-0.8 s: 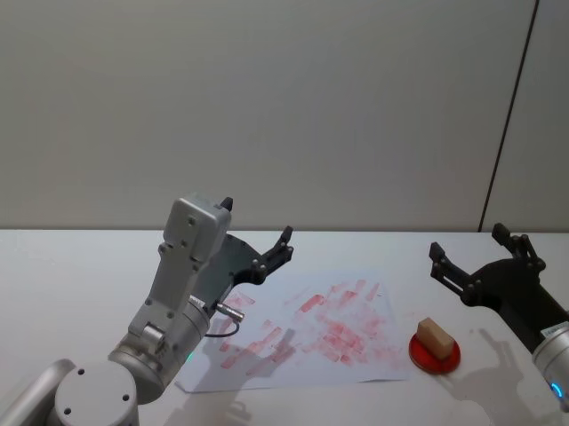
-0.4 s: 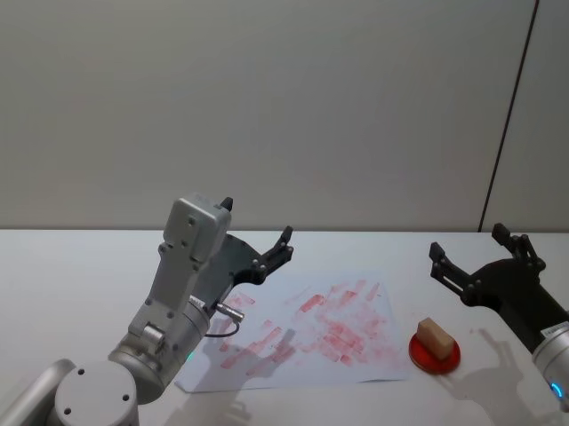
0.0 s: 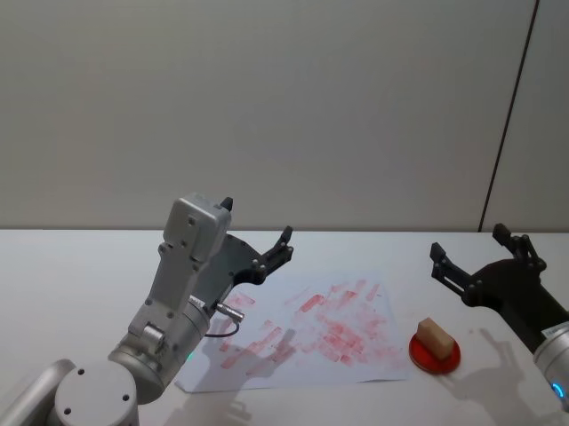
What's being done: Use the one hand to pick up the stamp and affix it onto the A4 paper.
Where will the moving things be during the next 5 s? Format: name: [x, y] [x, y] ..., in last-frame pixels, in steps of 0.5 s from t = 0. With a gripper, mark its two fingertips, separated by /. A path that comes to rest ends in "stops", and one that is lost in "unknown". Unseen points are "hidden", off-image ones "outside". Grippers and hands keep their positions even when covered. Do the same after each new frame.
wooden block stamp: [435, 339] [435, 339] [435, 339] [435, 339] [435, 339] [435, 337] [419, 323] [399, 320] [384, 330] [378, 337] [377, 342]
robot's right gripper: [437, 250]/[496, 231] [456, 274]/[511, 254] [452, 319]/[502, 295] [431, 341]/[476, 314] [416, 349]/[453, 325] [417, 338]/[433, 327] [410, 319]/[420, 312] [384, 313]/[393, 306] [370, 327]/[379, 320] [365, 335]/[374, 327] [365, 341]/[374, 334]

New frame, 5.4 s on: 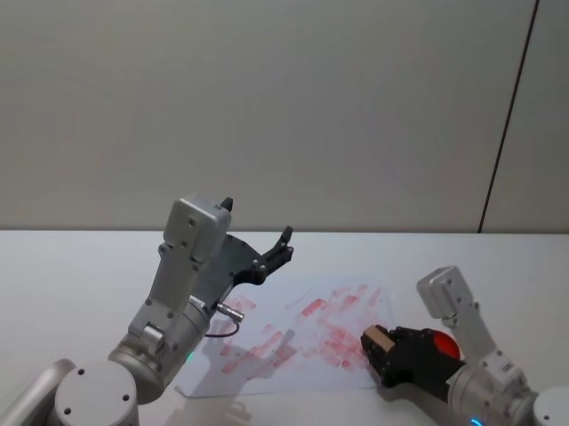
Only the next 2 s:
wooden block stamp: [379, 344] [396, 310] [423, 314] [439, 333] [442, 339]
robot's right gripper: [367, 339]/[376, 332] [382, 293]/[393, 287] [412, 309]/[422, 303] [429, 332]/[440, 325] [422, 335]/[444, 322]

